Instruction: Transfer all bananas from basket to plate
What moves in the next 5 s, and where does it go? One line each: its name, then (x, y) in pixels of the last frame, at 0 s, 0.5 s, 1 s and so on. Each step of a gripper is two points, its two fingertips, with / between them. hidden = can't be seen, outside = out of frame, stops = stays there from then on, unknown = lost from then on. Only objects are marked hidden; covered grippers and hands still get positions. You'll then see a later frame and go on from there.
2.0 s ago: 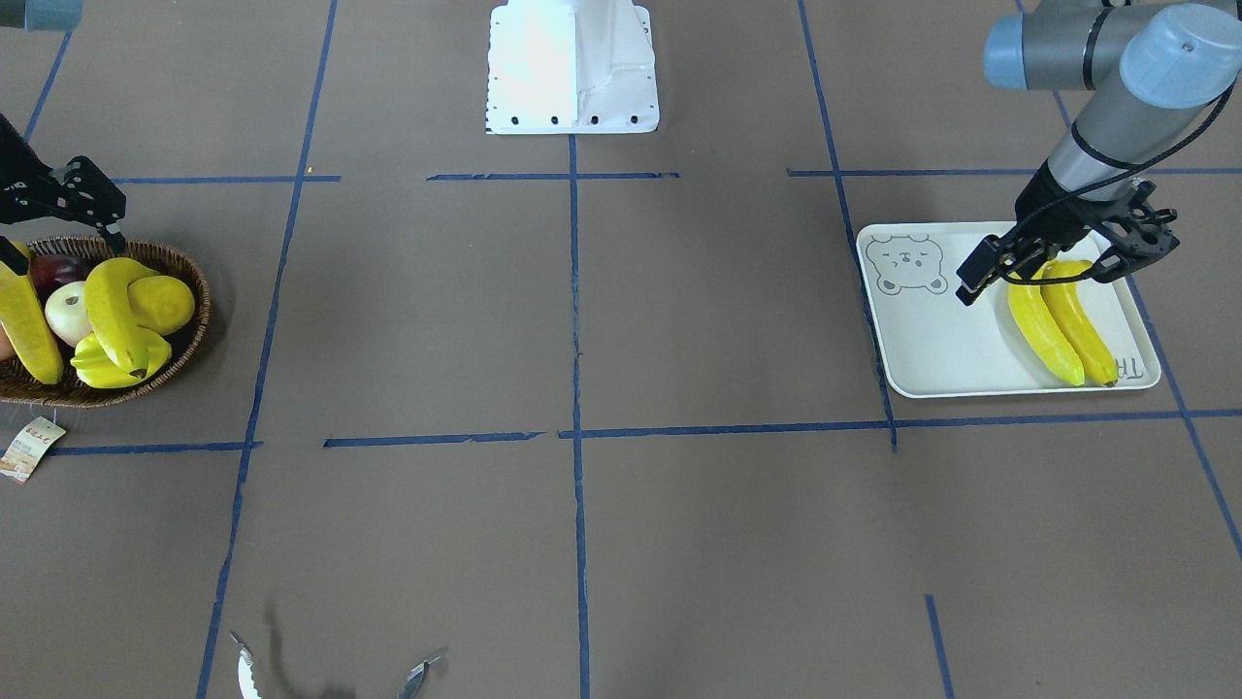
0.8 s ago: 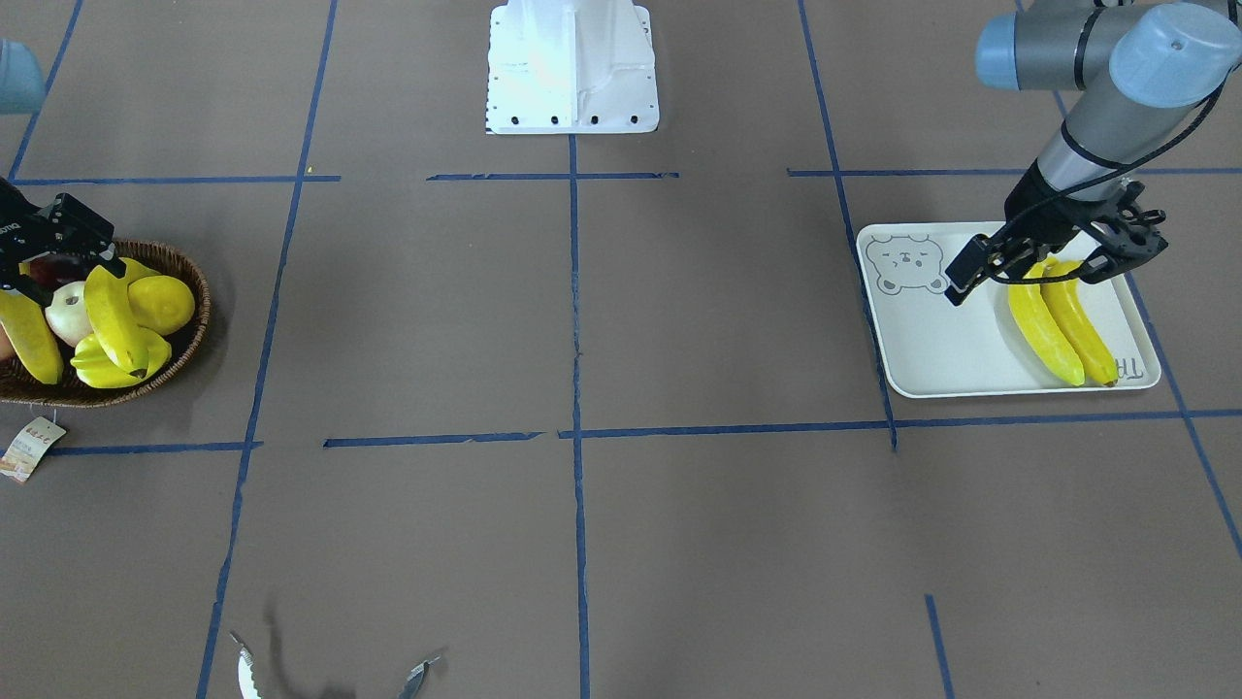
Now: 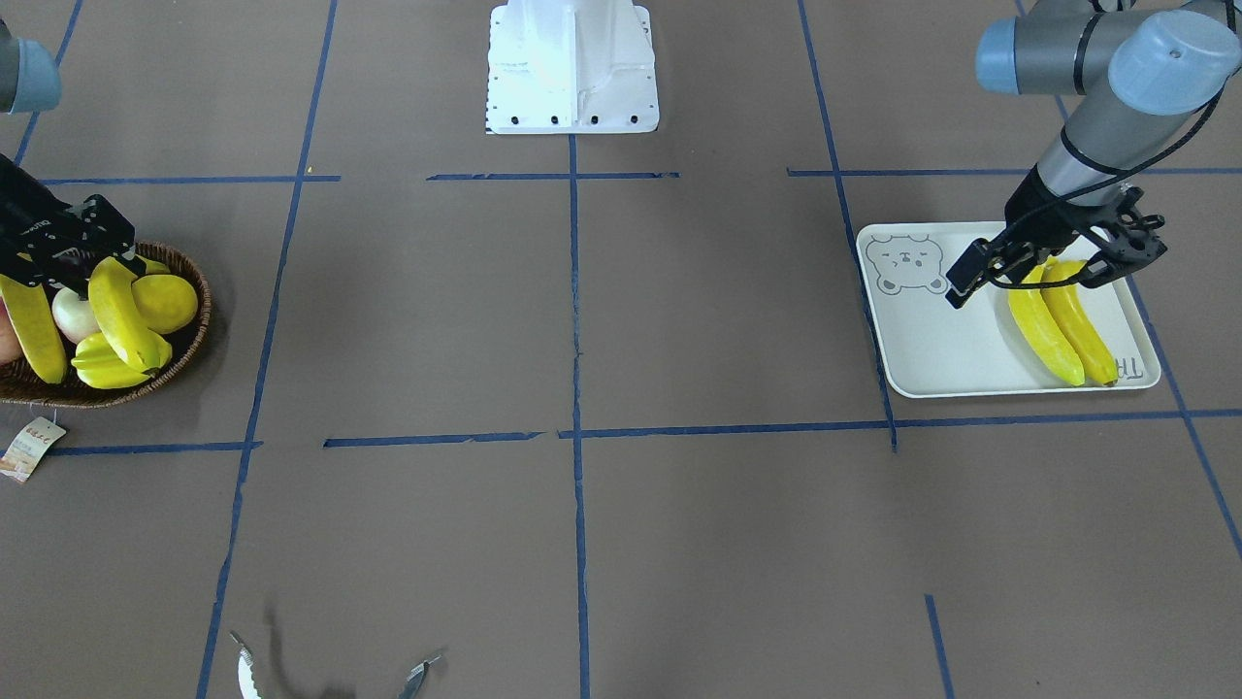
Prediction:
curved yellow banana: (120, 317) (101, 310) (110, 306) (183, 310) (260, 313) (411, 272) (518, 240) (541, 226) (564, 213) (575, 202) (583, 195)
robot's left gripper: (1008, 281)/(954, 302) (1007, 280)/(952, 301) (1003, 279)/(948, 299) (979, 282)/(923, 298) (885, 275)/(826, 284) (788, 249)/(737, 247) (707, 230)/(657, 221) (638, 204)/(585, 190) (610, 203)/(556, 189) (599, 204)/(544, 190) (587, 208)/(548, 199)
robot's right gripper: (147, 269)/(88, 294) (135, 274)/(109, 285) (94, 264)/(68, 276) (104, 257)/(80, 274) (275, 267)/(252, 283) (453, 240)/(429, 256) (545, 191)/(518, 206) (571, 177)/(544, 192) (577, 169)/(551, 185) (585, 159)/(558, 176) (586, 150)/(560, 167)

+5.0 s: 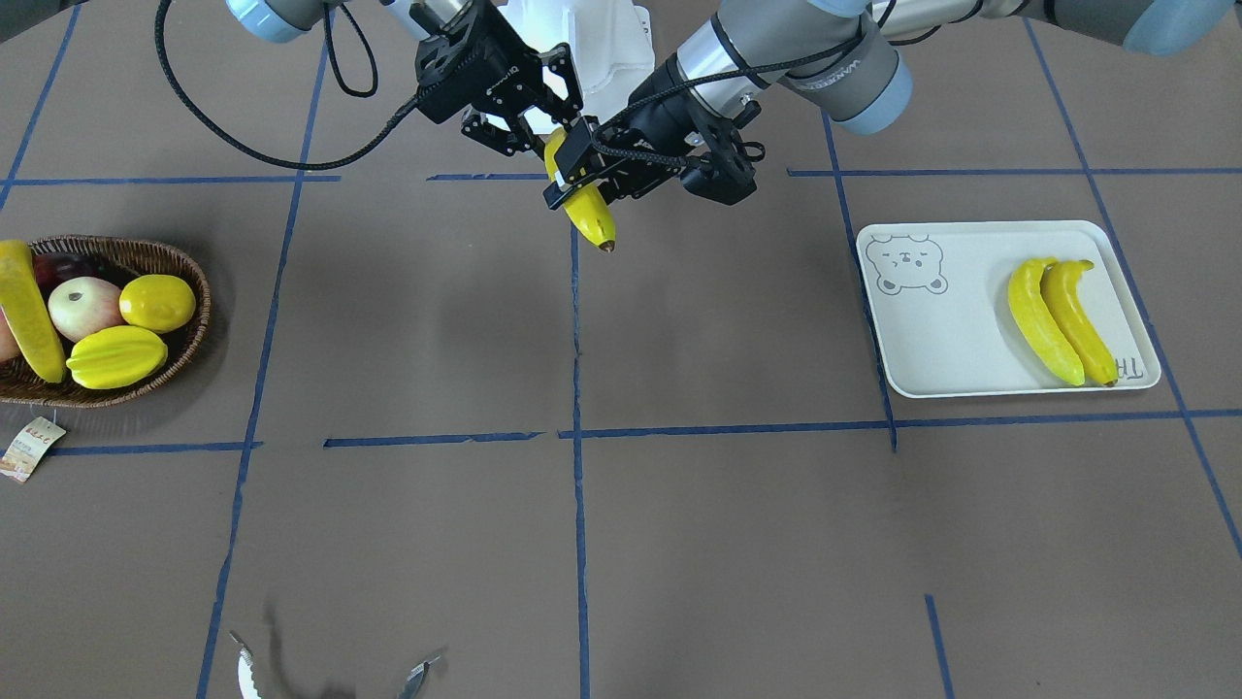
curved yellow banana: (582, 194) (594, 203) (606, 211) (692, 229) (804, 250) (916, 272) (970, 292) (987, 313) stops
robot's left gripper: (589, 208)/(547, 198) (578, 212)/(558, 207) (592, 224)/(573, 222) (688, 269)/(671, 273) (820, 293)/(804, 299) (944, 299)/(927, 305) (983, 314)/(965, 321) (1002, 323)/(982, 331) (1028, 308)/(976, 327) (1016, 282)/(965, 294) (1007, 279)/(954, 288)
robot's right gripper: (586, 150)/(560, 167) (590, 139)/(550, 166) (594, 116)/(530, 159) (563, 108)/(497, 149) (522, 118)/(456, 155) (501, 124)/(435, 158) (500, 125)/(433, 159) (498, 127)/(431, 160) (418, 166)/(347, 194) (229, 210)/(149, 231) (79, 231)/outside

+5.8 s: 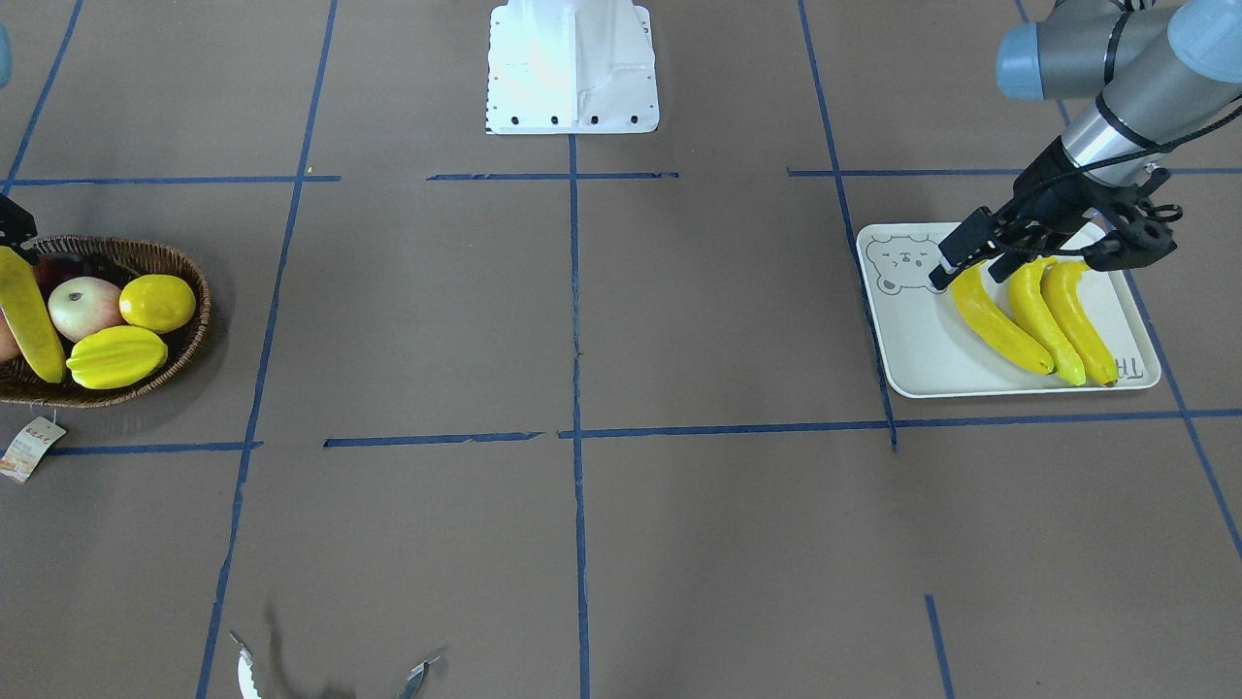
long yellow banana: (25, 315) (25, 315) (24, 315) (84, 310) (167, 305) (250, 299) (365, 270) (499, 225) (559, 203) (576, 192) (593, 183)
robot's left gripper: (990, 278)/(936, 284) (987, 279)/(933, 283) (987, 280)/(933, 284) (988, 285)/(934, 291) (981, 287)/(926, 291) (899, 283)/(846, 289) (770, 251)/(722, 254) (666, 223)/(618, 213) (632, 211)/(582, 200) (618, 209)/(568, 198) (604, 204)/(556, 193)
robot's right gripper: (36, 261)/outside (51, 260)/outside (40, 272)/(4, 284) outside (0, 235)/outside (210, 244)/(177, 260) (430, 218)/(400, 233) (545, 171)/(518, 190) (575, 147)/(549, 166) (595, 132)/(569, 153) (598, 130)/(572, 151)

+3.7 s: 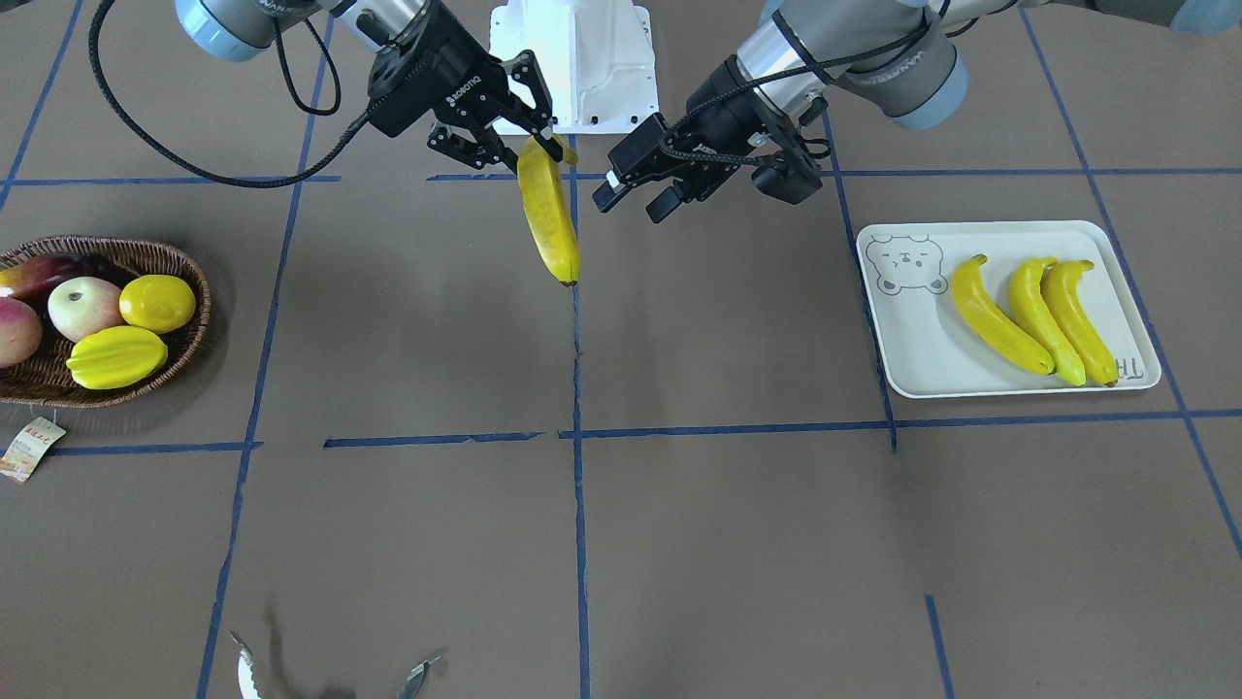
long yellow banana: (547, 210) (565, 199) (582, 188) (595, 185) (602, 189) (609, 194) (709, 226) (818, 262) (920, 296) (929, 305) (937, 313)
robot's left gripper: (649, 216)/(601, 205) (627, 211)/(577, 200) (612, 207)/(562, 196) (596, 204)/(558, 196) (584, 205)/(565, 201) (601, 220)/(582, 218) (699, 271)/(678, 273) (839, 299)/(817, 303) (925, 324)/(904, 331) (949, 333)/(928, 341) (992, 325)/(936, 347)
robot's right gripper: (559, 160)/(532, 179) (582, 140)/(556, 160) (597, 131)/(571, 151) (598, 129)/(572, 150) (602, 117)/(567, 146) (593, 84)/(533, 133) (520, 127)/(450, 158) (378, 225)/(290, 243) (200, 301)/(99, 321) (97, 320)/outside (18, 324)/outside

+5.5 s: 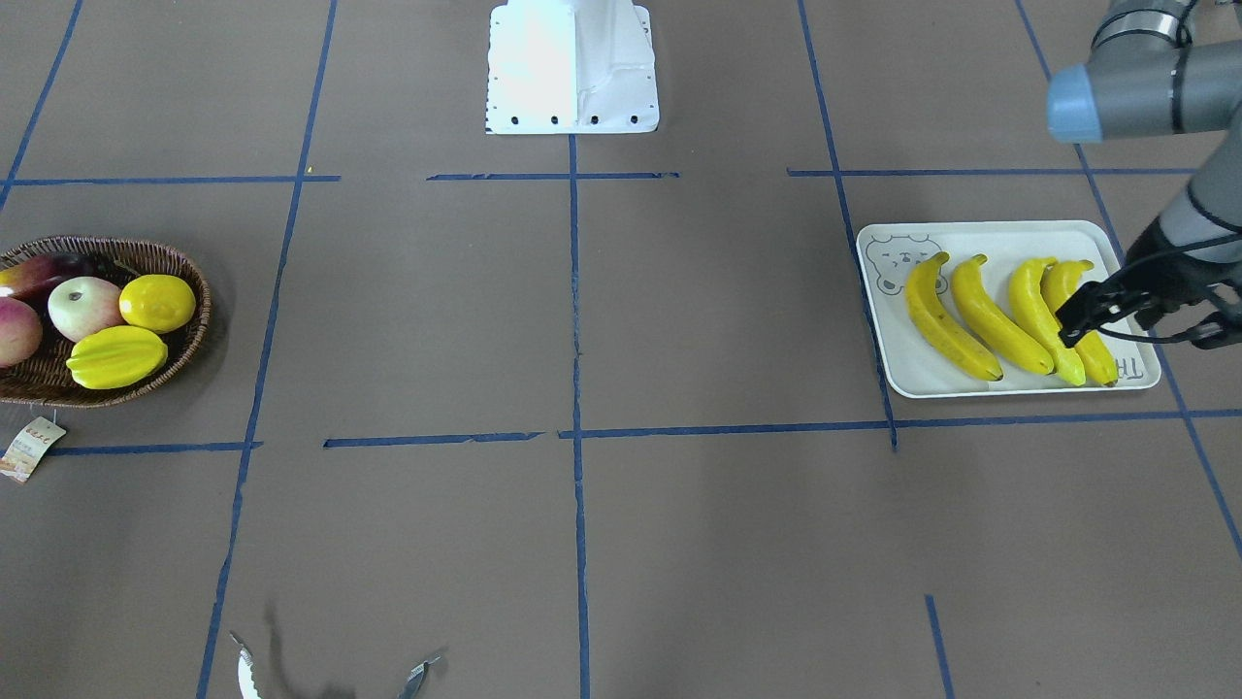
robot's left gripper: (1132, 325)/(1062, 341) outside/(1207, 307) outside outside outside stops

